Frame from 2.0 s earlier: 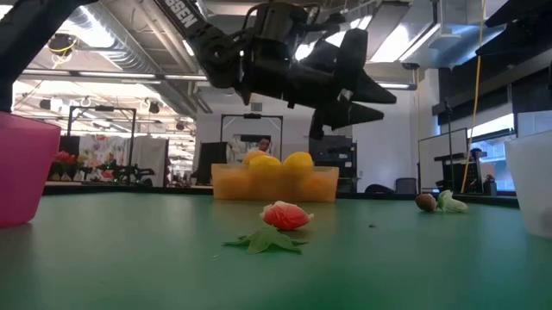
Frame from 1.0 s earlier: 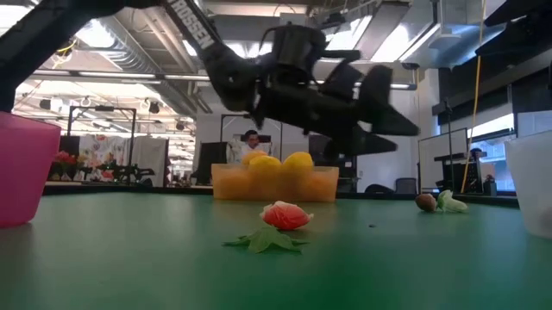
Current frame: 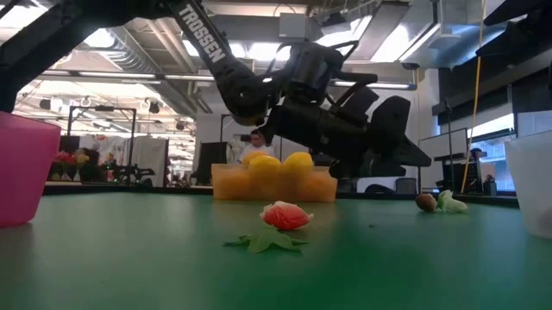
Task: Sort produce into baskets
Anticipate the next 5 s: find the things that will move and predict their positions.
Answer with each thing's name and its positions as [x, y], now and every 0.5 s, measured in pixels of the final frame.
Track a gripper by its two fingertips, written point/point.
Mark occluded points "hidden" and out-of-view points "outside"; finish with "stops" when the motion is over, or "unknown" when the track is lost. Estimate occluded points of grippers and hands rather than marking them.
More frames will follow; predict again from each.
robot's left gripper: [408, 172]/[431, 163] [423, 194]/[446, 190] [433, 198]/[456, 196] [426, 210]/[443, 211] [430, 210]/[437, 210] [433, 146]/[439, 143] [506, 44]/[515, 35] outside outside outside [470, 109]/[500, 92]

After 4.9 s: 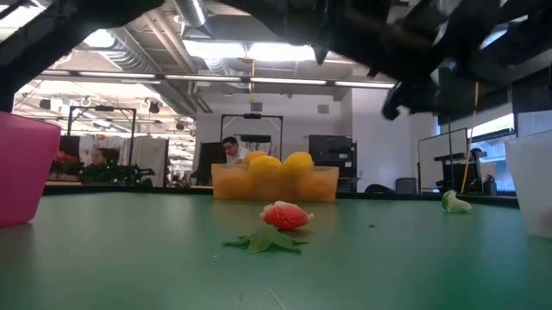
robot's left gripper: [485, 101]/[519, 78] [454, 155]/[480, 144] [456, 208]/[484, 203] [463, 227]/[488, 232] [471, 217]/[481, 218] [468, 139]/[476, 137] outside outside outside outside outside

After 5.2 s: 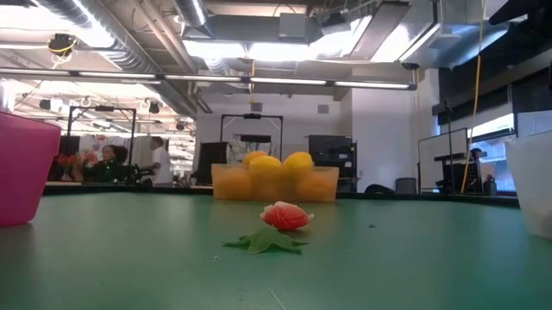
pink-red flower: [285, 215] [285, 215] [285, 215] [285, 215] [285, 215] [285, 215] [285, 216] [288, 212] [297, 200] hidden hidden
robot's left gripper: outside [247, 41]/[256, 27] [264, 117]/[274, 102] [316, 151]/[328, 129] [329, 140]/[346, 97] [291, 196]/[297, 184] [302, 219]/[311, 217] [281, 241]/[284, 243] [289, 232]/[292, 232] [413, 23]/[420, 12] outside

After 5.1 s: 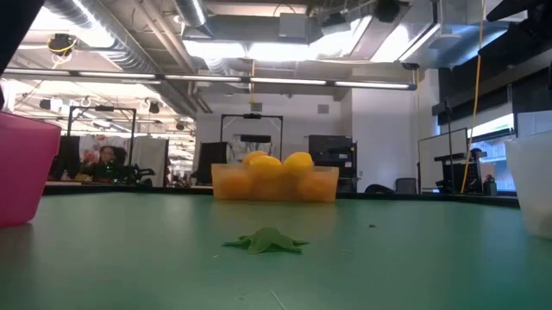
green leaf: [267, 240] [267, 240] [267, 240] [267, 240] [267, 240] [267, 240] [267, 240] [267, 240] [267, 240] [276, 240] [288, 240]
robot's left gripper: outside outside outside outside outside [485, 38]/outside [355, 66]/outside [279, 150]/[291, 130] [289, 190]/[302, 178] [274, 239]/[281, 244] [272, 258]/[276, 262]

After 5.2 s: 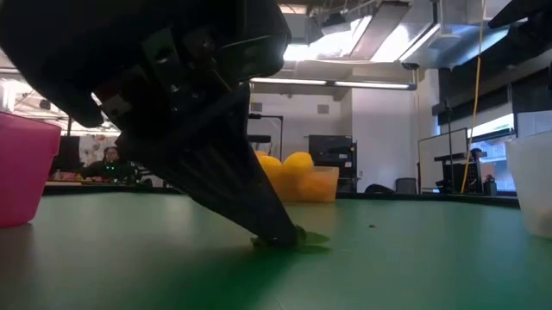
green leaf: [292, 239] [260, 109] hidden hidden hidden hidden hidden hidden hidden [23, 91] hidden
pink plastic basket: [24, 168] [24, 168] [24, 168] [24, 168] [24, 168] [24, 168] [24, 168] [24, 168] [31, 169] stops
robot's left gripper: [274, 263]/[275, 263] [322, 135]/[322, 135] outside outside outside outside outside outside outside [10, 117]/[32, 106] [50, 23]/outside
robot's right gripper: [495, 26]/[486, 58] [495, 26]/[486, 58] [493, 24]/[485, 56] [489, 22]/[482, 54] [489, 21]/[482, 54] [489, 21]/[482, 54] [489, 21]/[482, 54] [489, 22]/[483, 54] [490, 23]/[483, 55] [493, 24]/[485, 57] outside/[476, 11]

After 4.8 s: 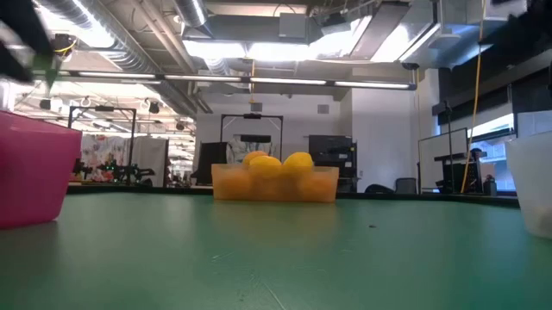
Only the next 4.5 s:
green leaf: [45, 69] hidden hidden hidden hidden hidden hidden hidden [28, 27] [23, 13]
robot's left gripper: [32, 90]/[53, 69] outside outside outside outside outside outside outside outside [13, 30]/outside
robot's right gripper: [498, 7]/[485, 46] outside outside outside outside outside outside outside/[45, 21] outside outside

